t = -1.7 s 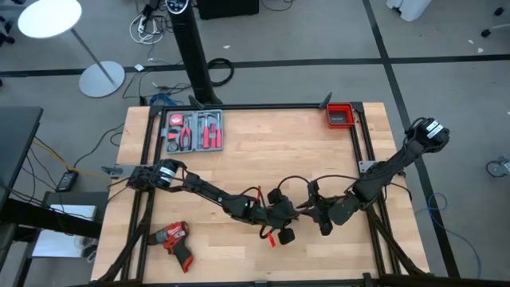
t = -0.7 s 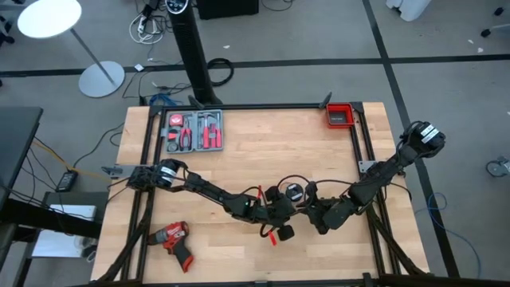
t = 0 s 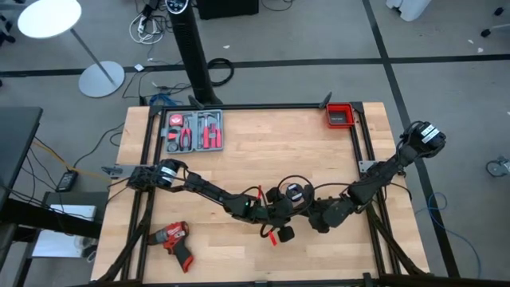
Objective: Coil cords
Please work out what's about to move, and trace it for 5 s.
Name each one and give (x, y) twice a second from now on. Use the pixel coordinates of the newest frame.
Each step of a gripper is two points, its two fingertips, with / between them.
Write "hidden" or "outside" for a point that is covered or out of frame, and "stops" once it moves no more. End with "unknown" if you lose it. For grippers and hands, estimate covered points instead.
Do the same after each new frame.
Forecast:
robot's left gripper: (296, 211)/(297, 212) (297, 212)/(297, 212) (293, 216)/(293, 217) (300, 220)/(300, 221) (301, 219)/(301, 220) (299, 220)/(299, 220) (294, 216)/(295, 221) (284, 204)/(285, 212) (288, 187)/(287, 194) (289, 190)/(286, 195) (291, 190)/(288, 195)
robot's right gripper: (296, 212)/(294, 209) (294, 211)/(294, 211) (298, 208)/(298, 208) (297, 210)/(296, 208) (296, 217)/(295, 215) (297, 216)/(297, 216) (299, 217)/(299, 217) (306, 215)/(306, 215) (308, 208)/(308, 208) stops

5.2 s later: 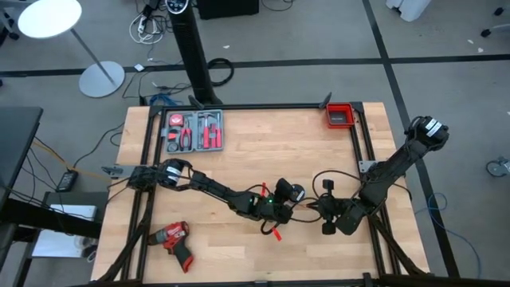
spool of red wire: (296, 194) (298, 192) (297, 190) (294, 193) (294, 195) (299, 198) (310, 202) (320, 197) (321, 187) (318, 208) (315, 231)
robot's left gripper: (291, 190)/(289, 195) (292, 193)/(292, 193) (290, 191)/(290, 191) (288, 192)/(288, 192) (293, 191)/(293, 191) (292, 194)/(292, 194) (303, 199)/(303, 199) (315, 196)/(315, 196) (323, 180)/(323, 180) (323, 179)/(323, 179) (309, 209)/(309, 209)
robot's right gripper: (308, 205)/(308, 205) (307, 207)/(307, 207) (304, 210)/(304, 210) (315, 200)/(315, 200) (320, 202)/(320, 202) (325, 195)/(325, 195) (326, 187)/(326, 187) (324, 189)/(324, 189) (322, 193)/(322, 193) (319, 194)/(319, 194) (318, 215)/(318, 207)

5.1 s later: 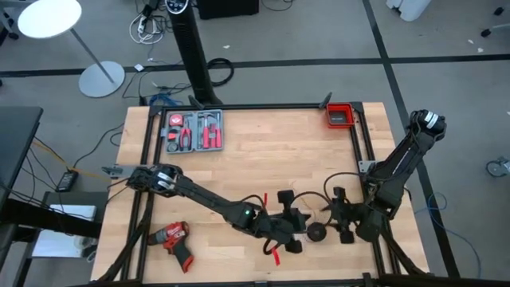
spool of red wire: (316, 231) (316, 231) (316, 231) (312, 231) (309, 230) (306, 230) (305, 229) (307, 228) (312, 227) (317, 220) (321, 214)
robot's left gripper: (310, 213)/(310, 213) (311, 238)/(310, 238) (307, 237)/(307, 239) (306, 225)/(304, 230) (301, 224)/(300, 230) (302, 227)/(300, 232) (302, 228)/(300, 232) (302, 227)/(302, 227) (309, 224)/(309, 224) (316, 216)/(316, 216) (315, 211)/(315, 211)
robot's right gripper: (321, 221)/(320, 210) (329, 234)/(326, 221) (332, 238)/(332, 228) (323, 238)/(324, 230) (322, 234)/(320, 225) (317, 232)/(316, 222) (312, 233)/(311, 224) (317, 226)/(316, 217) (325, 216)/(325, 208) (322, 214)/(323, 206) (324, 219)/(325, 211)

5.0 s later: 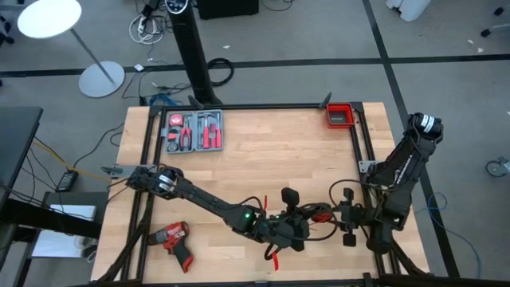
spool of red wire: (321, 214) (325, 229) (308, 242) (314, 237) (318, 213) (318, 182) (318, 151) (321, 138) (322, 132) stops
robot's left gripper: (315, 211)/(315, 211) (316, 221)/(316, 221) (300, 238)/(300, 238) (305, 234)/(305, 234) (313, 208)/(313, 208) (308, 170)/(308, 170) (309, 149)/(309, 149) (312, 134)/(312, 134) (312, 131)/(312, 131) (312, 127)/(312, 127) (312, 126)/(312, 127)
robot's right gripper: (324, 219)/(325, 211) (322, 225)/(322, 218) (315, 234)/(313, 226) (314, 235)/(311, 227) (321, 217)/(319, 209) (317, 193)/(316, 185) (314, 187)/(313, 179) (308, 182)/(308, 174) (308, 186)/(308, 177) (306, 179)/(307, 171) (301, 183)/(302, 175)

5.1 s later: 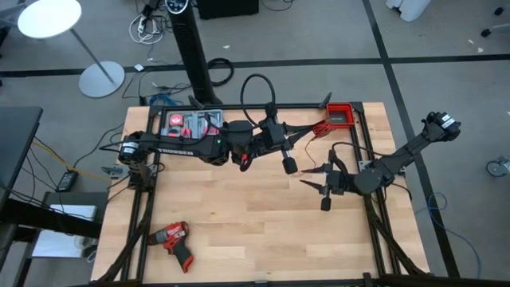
spool of red wire: (322, 129) (322, 129) (321, 142) (317, 156) (301, 166) (293, 164) (298, 159) (309, 162) (313, 167) (315, 172) (316, 171)
robot's left gripper: (312, 127)/(312, 127) (312, 127)/(312, 127) (313, 131)/(313, 131) (308, 154)/(308, 154) (294, 164)/(294, 164) (286, 164)/(286, 164) (290, 154)/(290, 154) (303, 161)/(303, 161) (305, 168)/(305, 168) stops
robot's right gripper: (300, 180)/(301, 172) (301, 176)/(303, 170) (305, 165)/(305, 165) (318, 151)/(318, 151) (328, 143)/(328, 143) (318, 157)/(318, 157) (298, 176)/(298, 176) (298, 172)/(298, 172) (315, 163)/(315, 163) (314, 160)/(315, 157) (316, 188)/(316, 186)

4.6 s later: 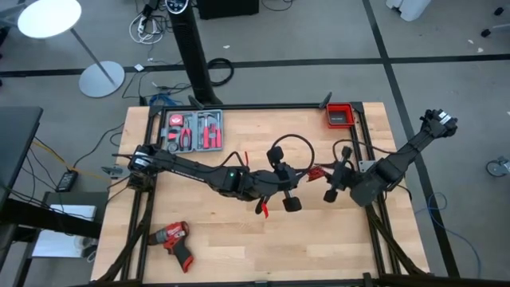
spool of red wire: (316, 173) (316, 170) (317, 168) (318, 165) (318, 168) (319, 171) (314, 171) (307, 165) (302, 159) (310, 161) (314, 168)
robot's left gripper: (307, 171)/(307, 171) (309, 170)/(309, 170) (310, 166)/(310, 166) (309, 162)/(309, 162) (309, 162)/(309, 162) (310, 167)/(310, 167) (306, 171)/(306, 171) (294, 164)/(294, 164) (293, 157)/(293, 157) (302, 159)/(302, 159) (309, 167)/(309, 167)
robot's right gripper: (313, 165)/(314, 163) (314, 194)/(315, 191) (306, 201)/(305, 193) (295, 197)/(296, 189) (293, 192)/(293, 191) (301, 173)/(301, 173) (327, 158)/(327, 158) (332, 159)/(332, 159) (318, 173)/(318, 173) (302, 172)/(302, 172) (306, 168)/(306, 168)

